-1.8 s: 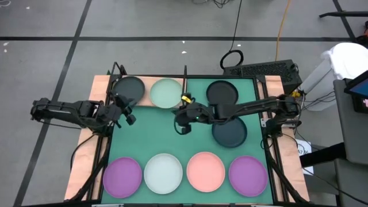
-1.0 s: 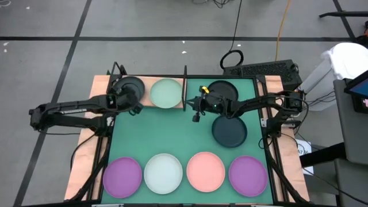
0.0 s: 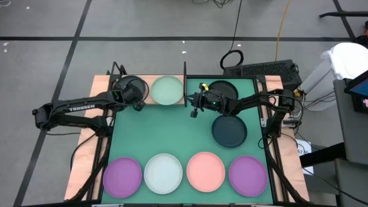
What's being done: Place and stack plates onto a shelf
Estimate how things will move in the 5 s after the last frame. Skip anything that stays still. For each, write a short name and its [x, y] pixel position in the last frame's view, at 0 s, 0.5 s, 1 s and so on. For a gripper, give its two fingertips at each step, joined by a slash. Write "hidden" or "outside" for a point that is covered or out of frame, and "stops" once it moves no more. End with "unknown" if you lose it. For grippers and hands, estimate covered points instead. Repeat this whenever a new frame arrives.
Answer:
robot's left gripper: [132, 92]/[135, 94] [132, 94]/[135, 96] [138, 95]/[138, 96] [142, 94]/[143, 95] [145, 94]/[145, 94] [147, 93]/[147, 93] [148, 92]/[148, 92] [143, 89]/[143, 90] [149, 108]/[149, 108] [155, 131]/[155, 131] [153, 153]/[153, 154]
robot's right gripper: [183, 96]/[183, 96] [186, 113]/[186, 113] [189, 122]/[189, 122] [189, 122]/[189, 122] [189, 123]/[189, 123] [189, 123]/[189, 123] [189, 123]/[189, 123] [189, 123]/[189, 123] [192, 121]/[192, 121] stops

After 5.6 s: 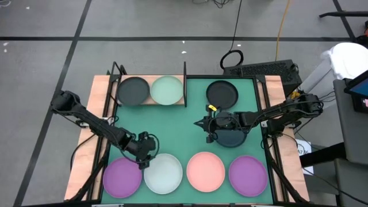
pale blue plate: [163, 174] [163, 174] [162, 174] [160, 173] [159, 164] [158, 144] [153, 111] [147, 98] [141, 90] [135, 84] [131, 83]
robot's left gripper: [155, 150]/[155, 158] [156, 150]/[158, 159] [158, 156]/[158, 160] [157, 155]/[157, 156] [161, 149]/[161, 149] [154, 125]/[154, 126] [143, 94]/[143, 94] [129, 79]/[129, 79] [124, 77]/[124, 77] [121, 74]/[122, 74] [116, 74]/[116, 75]
robot's right gripper: [194, 123]/[194, 123] [194, 123]/[194, 123] [200, 126]/[200, 126] [203, 130]/[203, 130] [211, 141]/[211, 141] stops

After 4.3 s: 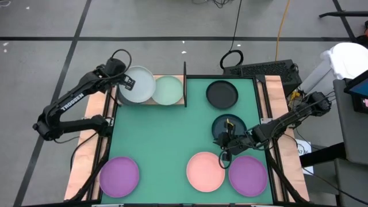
pale blue plate: [137, 85] [133, 83] [130, 85] [131, 89] [132, 90] stops
robot's left gripper: [122, 74]/[123, 75] [118, 75]/[118, 75] [114, 78]/[114, 78] [115, 79]/[116, 79] [114, 78]/[118, 79] [126, 80]/[129, 82] [135, 90]/[138, 92] [138, 93]/[140, 96] [140, 99]/[142, 102] stops
robot's right gripper: [213, 142]/[213, 140] [213, 142]/[213, 140] [213, 142]/[213, 140] [213, 142]/[213, 140] [213, 142]/[213, 140] [213, 141]/[213, 139] [216, 144]/[216, 141] [228, 149]/[229, 145] [230, 152]/[231, 147] [230, 150]/[230, 147] [229, 147]/[229, 147]

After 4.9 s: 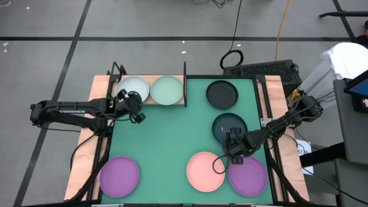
dark teal plate: [230, 129] [218, 126] [205, 122] [189, 109] [174, 96] [163, 84] [160, 79] [161, 82] [163, 84] stops
robot's right gripper: [229, 147]/[229, 147] [222, 148]/[222, 147] [208, 139]/[208, 139] [194, 126]/[194, 126] [181, 115]/[181, 115] [168, 102]/[168, 102] [164, 97]/[164, 97] [165, 99]/[165, 99] [168, 102]/[168, 102] stops

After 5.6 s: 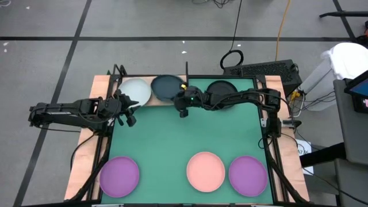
robot's left gripper: [139, 103]/[141, 106] [139, 103]/[141, 106] [140, 103]/[142, 107] [147, 104]/[149, 107] [165, 89]/[166, 92] [169, 88]/[169, 89] [169, 94]/[169, 94] [169, 98]/[169, 98] [169, 98]/[169, 98] [150, 90]/[150, 90] [141, 90]/[141, 90]
robot's right gripper: [173, 99]/[173, 97] [170, 101]/[170, 97] [176, 118]/[176, 114] [198, 129]/[198, 125] [206, 130]/[206, 126] stops

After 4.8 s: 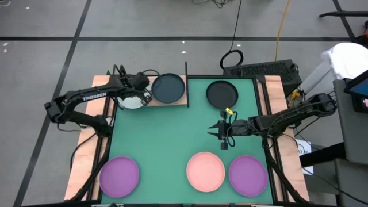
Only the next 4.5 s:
robot's left gripper: [143, 89]/[143, 89] [140, 90]/[140, 90] [141, 89]/[141, 89] [145, 94]/[145, 94] [154, 116]/[154, 116] [167, 135]/[167, 136] [177, 145]/[176, 151] [183, 158]/[179, 165] [188, 167]/[184, 173] [190, 172]/[185, 176]

